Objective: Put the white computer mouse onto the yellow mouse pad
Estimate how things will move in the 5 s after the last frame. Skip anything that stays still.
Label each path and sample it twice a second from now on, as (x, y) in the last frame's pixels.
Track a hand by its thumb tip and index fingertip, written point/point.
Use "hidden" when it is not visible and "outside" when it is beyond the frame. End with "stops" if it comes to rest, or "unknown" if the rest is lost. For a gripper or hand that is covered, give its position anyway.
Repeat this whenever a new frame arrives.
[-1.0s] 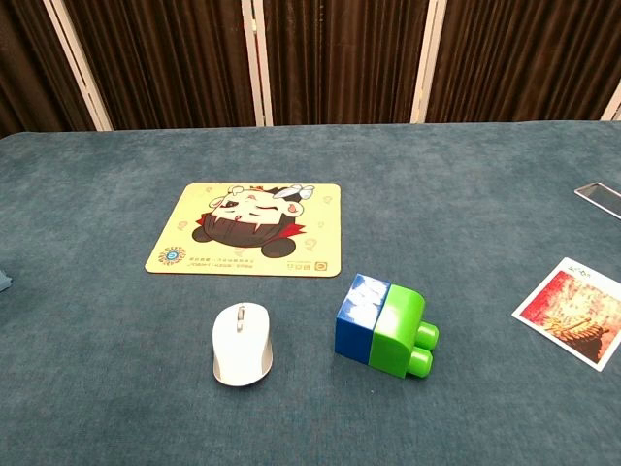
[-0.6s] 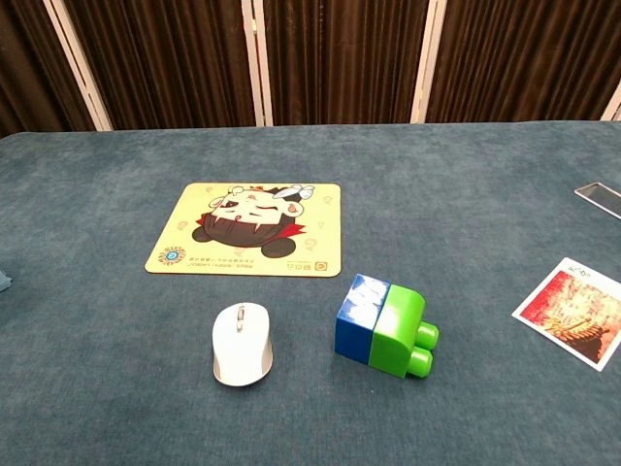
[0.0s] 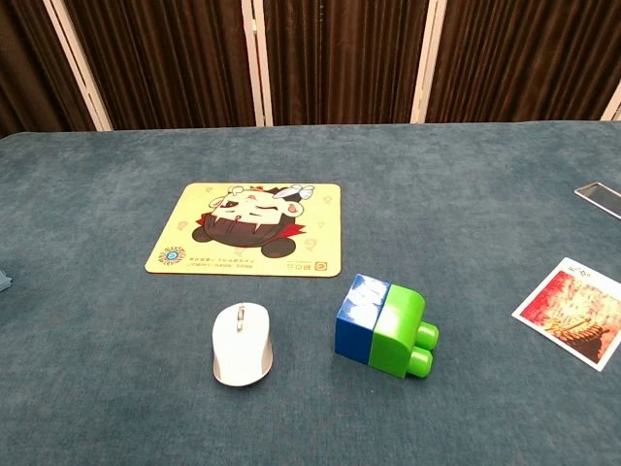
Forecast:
white computer mouse: (242, 345) (242, 345) (242, 345) (242, 345) (241, 345) (237, 338) (235, 302) (231, 227) (235, 202) (251, 215) (271, 224)
five-fingered robot hand: outside (0, 209)/(38, 114) (69, 298)/(176, 257) (149, 338)/(249, 306) (183, 350)/(274, 325) (205, 341)/(267, 328) (204, 307)/(265, 293) (203, 235)/(259, 220) (212, 207)/(258, 197) (229, 213)/(274, 207) (241, 210)/(324, 195)

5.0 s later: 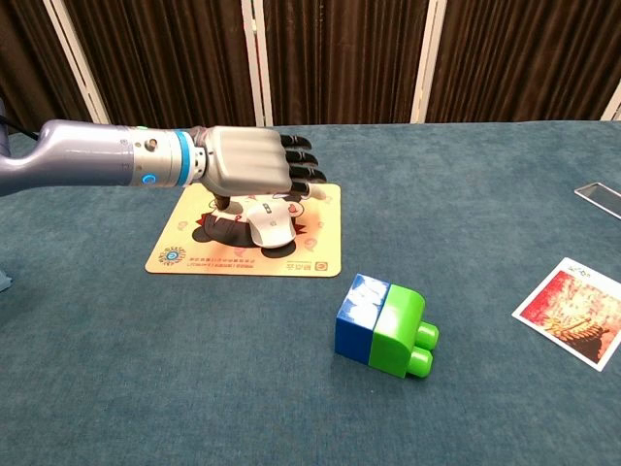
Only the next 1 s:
five-fingered robot hand: (241, 210)/(324, 195) (227, 185)/(317, 158) (103, 187)/(193, 107)

